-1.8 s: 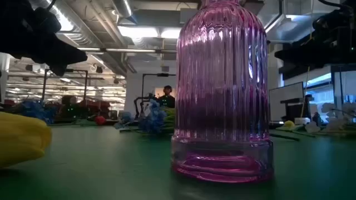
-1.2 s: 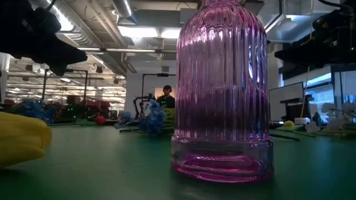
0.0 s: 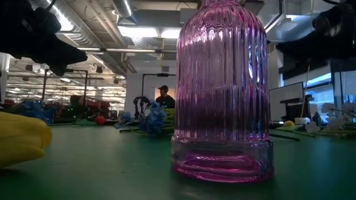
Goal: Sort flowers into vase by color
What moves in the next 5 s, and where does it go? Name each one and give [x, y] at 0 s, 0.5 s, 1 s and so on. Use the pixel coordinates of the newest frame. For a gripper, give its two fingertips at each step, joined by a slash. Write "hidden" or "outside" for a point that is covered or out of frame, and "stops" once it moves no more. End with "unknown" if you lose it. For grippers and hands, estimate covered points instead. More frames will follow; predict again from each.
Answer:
robot's right gripper: [275, 40]/[275, 40] [270, 19]/[270, 21] [242, 74]/[242, 74] [238, 101]/[249, 103] [247, 124]/[257, 124] [246, 124]/[247, 124] [202, 49]/[203, 49] outside outside outside outside

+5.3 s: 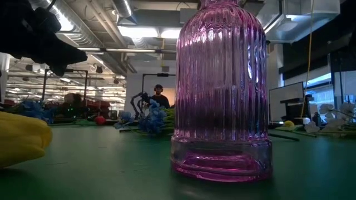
robot's right gripper: outside outside outside outside outside outside outside/[247, 1] [276, 52]/[270, 54] [252, 121]/[249, 121] [261, 135]/[257, 132] [288, 120]/[288, 120]

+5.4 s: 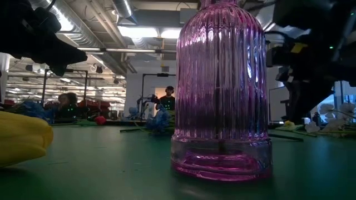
blue flower bunch: [186, 122] [186, 122] [186, 122] [183, 121] [164, 113] hidden hidden hidden hidden hidden hidden
robot's right gripper: [290, 117]/[289, 116] [225, 98]/[225, 99] [205, 112]/[206, 110] [202, 130]/[204, 128] [181, 71]/[181, 71] outside outside outside outside outside [330, 10]/[330, 10]

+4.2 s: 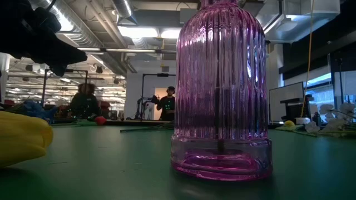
blue flower bunch: hidden hidden [314, 122] [313, 124] [306, 81] hidden hidden hidden hidden hidden [220, 8]
robot's right gripper: outside outside [328, 77]/[327, 77] outside/[327, 122] [331, 123]/[325, 122] outside outside outside outside outside outside

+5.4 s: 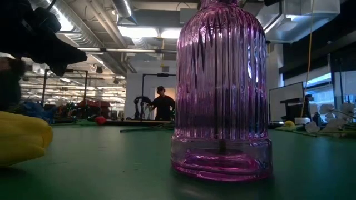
blue flower bunch: [219, 17] [220, 32] [225, 39] stops
blue flower bunch: [31, 112] [31, 112] [31, 112] [31, 112] [31, 112] [31, 112] [31, 112] [88, 71] [161, 19] [186, 11] [186, 11]
robot's left gripper: [85, 57]/[83, 54] [85, 54]/[84, 51] [78, 9]/[75, 4] outside [91, 44]/[92, 41] [23, 89]/[32, 89] outside [46, 112]/[47, 112] [175, 28]/[175, 27] [198, 18]/[198, 16] [198, 3]/outside
robot's right gripper: outside outside outside outside/[253, 6] outside outside outside outside/[261, 9] [221, 0]/[217, 18] [192, 27]/[194, 39] [192, 31]/[192, 33]

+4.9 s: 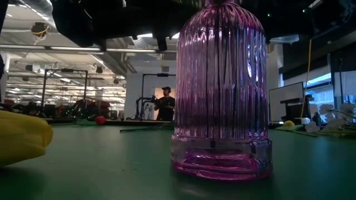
pink ribbed glass vase: [222, 89] [222, 89] [222, 89] [222, 89] [246, 89] [270, 89] [221, 93] [207, 95] stops
flower with dark green stem: [218, 50] [218, 50] [218, 50] [218, 50] [241, 49] [264, 47] [220, 56] [206, 58] stops
blue flower bunch: [225, 39] [225, 39] [225, 39] [225, 39] [248, 36] [271, 33] [222, 40] [208, 42] stops
blue flower bunch: [186, 11] hidden hidden hidden hidden hidden [221, 28] [207, 32] stops
robot's left gripper: [197, 9]/[198, 5] outside [145, 8]/outside outside outside outside [152, 8]/outside [109, 59]/[109, 56] [72, 103]/[79, 106] [79, 115]/[85, 116] [79, 120]/[87, 122]
robot's right gripper: [192, 31]/[192, 35] [197, 9]/[197, 10] outside outside outside outside outside [192, 7]/[191, 17] outside/[203, 10] outside outside

